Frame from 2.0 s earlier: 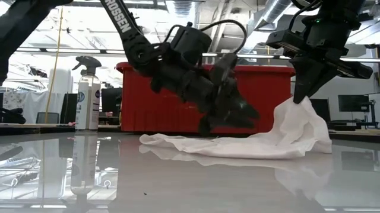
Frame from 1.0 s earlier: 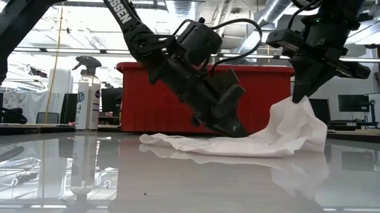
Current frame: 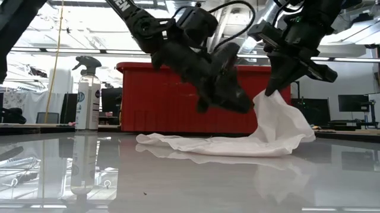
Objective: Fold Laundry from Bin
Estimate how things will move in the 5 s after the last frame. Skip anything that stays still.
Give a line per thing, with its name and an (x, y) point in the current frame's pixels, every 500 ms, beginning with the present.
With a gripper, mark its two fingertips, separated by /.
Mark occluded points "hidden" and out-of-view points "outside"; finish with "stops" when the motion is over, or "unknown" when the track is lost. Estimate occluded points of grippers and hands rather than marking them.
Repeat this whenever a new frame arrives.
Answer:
white cloth: (252, 135) (252, 135) (251, 135) (251, 134) (250, 134) (249, 134) (249, 134) (249, 134) (250, 137) (242, 143) (240, 144)
robot's left gripper: (251, 112)/(255, 107) (253, 121)/(259, 118) (258, 128)/(263, 125) (265, 123)/(271, 119) (247, 126)/(251, 123) (246, 123)/(250, 120) (251, 118)/(257, 117) (252, 124)/(257, 122) (241, 139)/(246, 139) (238, 149)/(243, 149) (237, 149)/(242, 150)
robot's right gripper: (267, 96)/(268, 97) (267, 96)/(267, 97) (265, 96)/(266, 96) (261, 93)/(261, 93) (262, 94)/(263, 94) (264, 95)/(265, 95) (264, 95)/(264, 95) (265, 95)/(266, 96) (290, 107)/(294, 108) (305, 108)/(314, 110) (319, 138)/(325, 137)

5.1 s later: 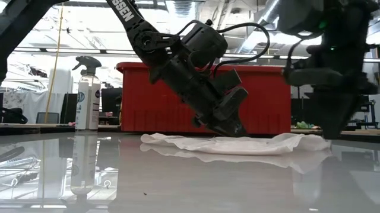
white cloth: (240, 144) (239, 144) (239, 144) (240, 144) (241, 144) (244, 144) (246, 144) (250, 144) (251, 144) (247, 143) (243, 142)
robot's left gripper: (237, 149)/(242, 150) (236, 149)/(241, 150) (236, 149)/(241, 150) (237, 150)/(242, 150) (238, 149)/(243, 149) (237, 148)/(242, 148) (239, 149)/(244, 149) (254, 134)/(260, 132) (259, 134)/(265, 129) (255, 137)/(261, 133) (257, 137)/(263, 133)
robot's right gripper: (332, 141)/(338, 140) (340, 113)/(349, 114) (318, 137)/(344, 137) (309, 140)/(329, 141) (322, 141)/(322, 141) (351, 143)/(352, 143) (330, 129)/(348, 129) (316, 127)/(340, 129) (320, 140)/(345, 143) (331, 143)/(336, 144) (317, 129)/(317, 129)

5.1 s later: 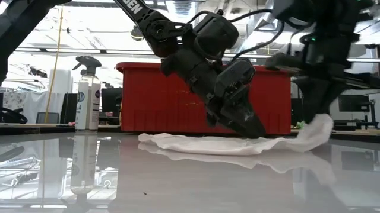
white cloth: (242, 141) (235, 139) (233, 138) (224, 138) (224, 139) (223, 141) stops
robot's left gripper: (259, 136)/(264, 132) (219, 101)/(222, 96) (168, 104)/(169, 102) (169, 88)/(170, 85) (169, 86)/(171, 82) (169, 86)/(171, 82) (171, 78)/(174, 73) (162, 100)/(170, 90) (147, 139)/(164, 131) (157, 138)/(174, 130) (159, 143)/(167, 140)
robot's right gripper: (307, 124)/(308, 124) (270, 109)/(271, 109) (251, 102)/(252, 102) (244, 100)/(244, 101) (233, 112)/(234, 113) (226, 120)/(231, 124) (219, 95)/(233, 106) (253, 95)/(268, 102) (261, 98)/(276, 104) (267, 101)/(282, 105) (270, 102)/(284, 106)

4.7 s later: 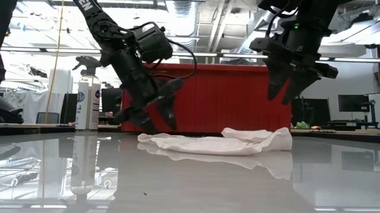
white cloth: (223, 142) (225, 143) (225, 142) (223, 141) (211, 141) (201, 139) (197, 135) (193, 131) (192, 128) (195, 127) (200, 128)
robot's left gripper: (158, 144)/(173, 137) (163, 142)/(164, 141) (166, 130)/(166, 130) (172, 118)/(172, 118) (162, 121)/(162, 121) (160, 119)/(161, 119) (166, 109)/(166, 109) (189, 95)/(189, 95) (199, 88)/(199, 88) (201, 88)/(201, 88) (218, 90)/(218, 90)
robot's right gripper: (269, 101)/(283, 105) (271, 102)/(284, 106) (278, 104)/(289, 107) (275, 117)/(277, 117) (237, 135)/(238, 135) (222, 141)/(222, 141) (212, 113)/(212, 114) (258, 103)/(258, 103) (263, 129)/(264, 130) (255, 120)/(256, 120) (262, 107)/(263, 107)

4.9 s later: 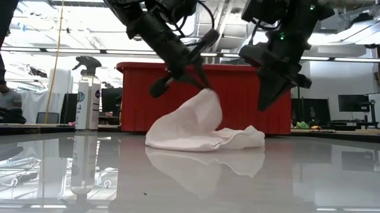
white cloth: (199, 128) (203, 128) (207, 127) (211, 126) (215, 126) (217, 128) (218, 132) (220, 136) stops
robot's left gripper: (214, 92)/(214, 92) (227, 94)/(227, 94) (231, 90)/(231, 90) (233, 87)/(233, 87) (236, 82)/(236, 82) (241, 75)/(242, 72) (238, 81)/(245, 68) (227, 56)/(231, 44) (223, 50)/(226, 38) (222, 52)/(225, 40) (222, 55)/(225, 43)
robot's right gripper: (260, 111)/(261, 111) (267, 98)/(268, 98) (269, 99)/(270, 99) (269, 99)/(270, 99) (269, 99)/(270, 99) (267, 98)/(270, 99) (266, 96)/(270, 98) (265, 97)/(274, 107) (259, 121)/(272, 128) (258, 131)/(267, 136) (258, 122)/(259, 123)

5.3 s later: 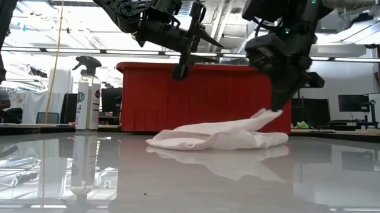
white cloth: (223, 135) (232, 135) (231, 137) (230, 137) (230, 137) (230, 137) (230, 137) (229, 133) (229, 126) (240, 124) (247, 125)
robot's left gripper: (220, 59)/(224, 47) (218, 62)/(222, 50) (218, 63)/(222, 51) (216, 52)/(218, 39) (189, 55)/(191, 43) (171, 48)/(172, 38) (168, 54)/(170, 45) (168, 56)/(170, 47) (169, 56)/(171, 47) (192, 38)/(186, 26) (223, 98)/(214, 89)
robot's right gripper: (275, 112)/(275, 112) (286, 116)/(287, 116) (291, 117)/(295, 118) (266, 91)/(258, 93) (261, 89)/(239, 90) (200, 154)/(192, 135) (204, 150)/(204, 145) (197, 133)/(198, 133) (213, 112)/(214, 112) (237, 105)/(237, 105) (247, 106)/(247, 106)

